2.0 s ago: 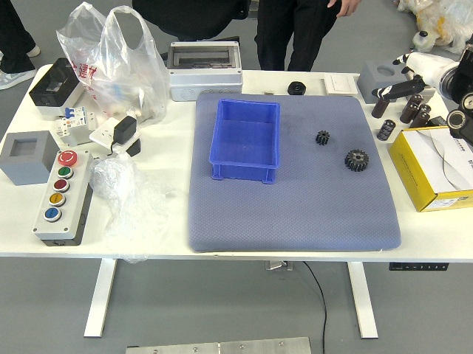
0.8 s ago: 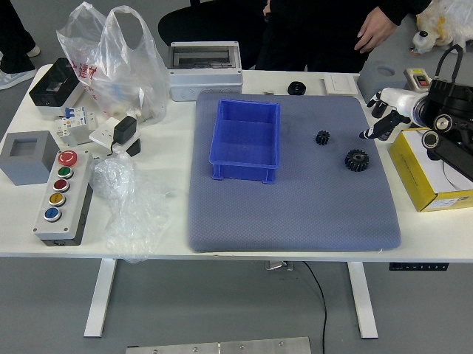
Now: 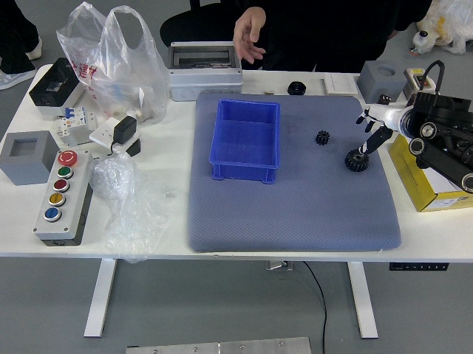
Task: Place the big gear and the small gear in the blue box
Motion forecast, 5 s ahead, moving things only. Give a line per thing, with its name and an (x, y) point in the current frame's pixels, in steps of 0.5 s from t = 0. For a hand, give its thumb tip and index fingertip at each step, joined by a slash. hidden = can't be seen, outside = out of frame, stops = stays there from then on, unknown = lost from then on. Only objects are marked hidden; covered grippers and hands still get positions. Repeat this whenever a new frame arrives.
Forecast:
white and black robot hand: (361, 151)/(357, 122) (361, 154)/(357, 127) (361, 157)/(357, 131) (361, 161)/(358, 136) (361, 163)/(358, 140) (358, 165)/(356, 141) (355, 166)/(354, 143) (352, 169)/(351, 147) (353, 169)/(352, 150) (353, 172)/(353, 153) (354, 167)/(354, 150)
left hand of person in black: (254, 40)/(265, 52) (268, 42)/(275, 52) (281, 44)/(285, 52) (294, 47)/(295, 53) (293, 48)/(289, 51) (274, 43)/(267, 40) (271, 38)/(266, 36) (268, 33)/(264, 30) (267, 29)/(262, 27) (268, 29)/(264, 26) (271, 30)/(266, 27)
right hand of person in black: (389, 35)/(388, 39) outside outside outside (390, 44)/(388, 49) (385, 54)/(383, 60) stops

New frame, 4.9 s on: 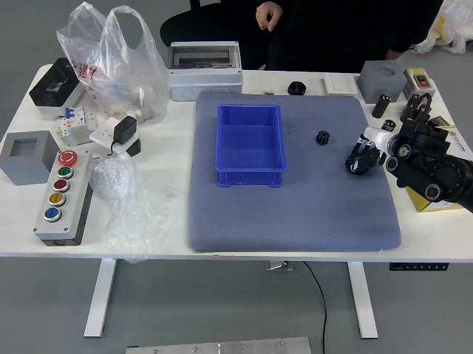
white and black robot hand: (353, 170)/(353, 152) (361, 154)/(361, 145) (364, 160)/(362, 150) (364, 153)/(365, 140) (362, 149)/(365, 133) (359, 152)/(362, 129) (360, 157)/(361, 128) (362, 164)/(361, 135) (362, 163)/(360, 136) (363, 159)/(360, 135) (362, 163)/(359, 138)
left hand of person in black: (271, 29)/(266, 27) (271, 30)/(267, 27) (278, 32)/(273, 29) (283, 37)/(277, 38) (278, 42)/(272, 43) (270, 33)/(263, 30) (283, 16)/(267, 13) (296, 18)/(273, 17) (301, 15)/(276, 16) stops
right hand of person in black: (387, 56)/(385, 60) (386, 56)/(384, 60) (386, 56)/(384, 60) (387, 55)/(385, 60) (388, 55)/(388, 61) (395, 61)/(399, 66) (409, 64)/(417, 70) (398, 53)/(407, 60) (382, 46)/(387, 51) stops

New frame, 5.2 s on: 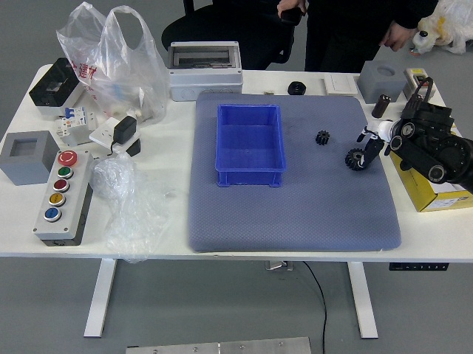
big black gear: (357, 159) (357, 159) (357, 159) (357, 160) (356, 159) (360, 148) (367, 135) (360, 121) (337, 113) (305, 113) (282, 112)
white and black robot hand: (361, 165)/(358, 141) (359, 167)/(357, 142) (355, 171)/(356, 146) (357, 167)/(358, 149) (356, 167)/(358, 150) (360, 156)/(362, 138) (368, 142)/(368, 125) (362, 129)/(361, 111) (340, 122)/(337, 102) (307, 122)/(303, 100) (284, 121)/(281, 99)
left hand of person in black: (305, 13)/(279, 16) (305, 15)/(282, 18) (305, 15)/(282, 18) (305, 15)/(282, 18) (305, 15)/(282, 18) (304, 14)/(281, 18) (298, 15)/(281, 20) (297, 17)/(281, 21) outside outside (199, 10)/(189, 12)
right hand of person in black: (380, 44)/(387, 46) (379, 44)/(386, 45) (378, 44)/(385, 44) (378, 43)/(385, 44) (379, 42)/(385, 44) (380, 44)/(385, 46) (385, 52)/(390, 55) (384, 58)/(388, 61) (362, 52)/(366, 55) (323, 42)/(331, 52) (323, 49)/(335, 57)

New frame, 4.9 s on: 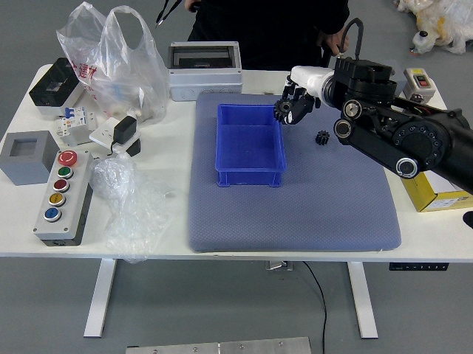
big black gear: (285, 111) (267, 114) (253, 125) (253, 135) (251, 133) (234, 152) (240, 157) stops
white and black robot hand: (288, 121)/(285, 98) (269, 123)/(266, 100) (255, 133)/(253, 112) (255, 143)/(254, 123) (253, 142)/(253, 122) (248, 139)/(251, 117) (275, 119)/(281, 93) (311, 125)/(318, 100) (327, 133)/(324, 110) (331, 133)/(326, 111) (330, 127)/(328, 106)
left hand of person in black: (197, 7)/(188, 10) (208, 20)/(194, 19) (196, 19)/(191, 17) (192, 21)/(187, 20) (191, 33)/(186, 32) outside outside outside outside (279, 52)/(283, 49) (280, 49)/(284, 47)
right hand of person in black: (324, 46)/(336, 55) (321, 60)/(331, 65) (272, 44)/(268, 43) (278, 44)/(274, 41) (289, 49)/(286, 57) (299, 63)/(302, 71) (309, 45)/(317, 50) outside outside outside outside

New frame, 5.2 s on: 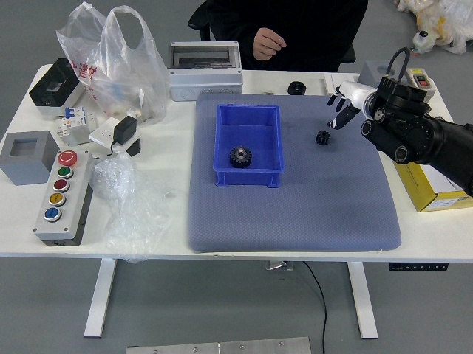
small black gear: (322, 138) (322, 138) (322, 138) (322, 138) (324, 144) (327, 152) stops
white and black robot hand: (330, 125)/(330, 104) (324, 126)/(324, 105) (318, 134)/(316, 116) (321, 135)/(317, 117) (327, 129)/(323, 112) (331, 128)/(328, 112) (334, 138)/(330, 123) (338, 141)/(334, 126) (337, 145)/(333, 127) (333, 149)/(329, 131) (329, 153)/(325, 134)
left hand of person in black: (280, 47)/(285, 45) (279, 48)/(285, 49) outside (313, 60)/(305, 66) (319, 96)/(313, 105) (325, 139)/(320, 151) (296, 116)/(289, 127) (226, 96)/(207, 110) (239, 46)/(224, 61) outside outside

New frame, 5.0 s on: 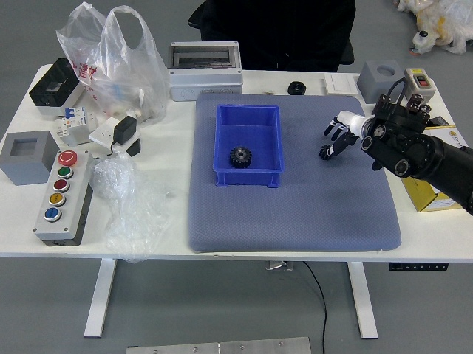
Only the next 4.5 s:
small black gear: (326, 152) (326, 152) (326, 152) (326, 153) (326, 152) (327, 149) (333, 143) (345, 130) (355, 110) (347, 93)
translucent plastic bag with red print: (117, 68) (117, 68) (123, 78) (127, 86) (123, 78) (119, 73) (118, 72) (108, 47) (84, 10) (43, 7)
white and black robot hand: (329, 153)/(325, 134) (327, 158)/(324, 139) (329, 158)/(327, 141) (328, 160)/(325, 145) (328, 161)/(325, 145) (329, 158)/(328, 142) (336, 152)/(333, 136) (347, 140)/(344, 124) (357, 122)/(354, 104) (351, 107)/(345, 86)
right hand of person in denim jacket: outside outside (112, 74)/(129, 68) (119, 82)/(135, 84) outside outside outside (88, 18)/(96, 7) outside outside

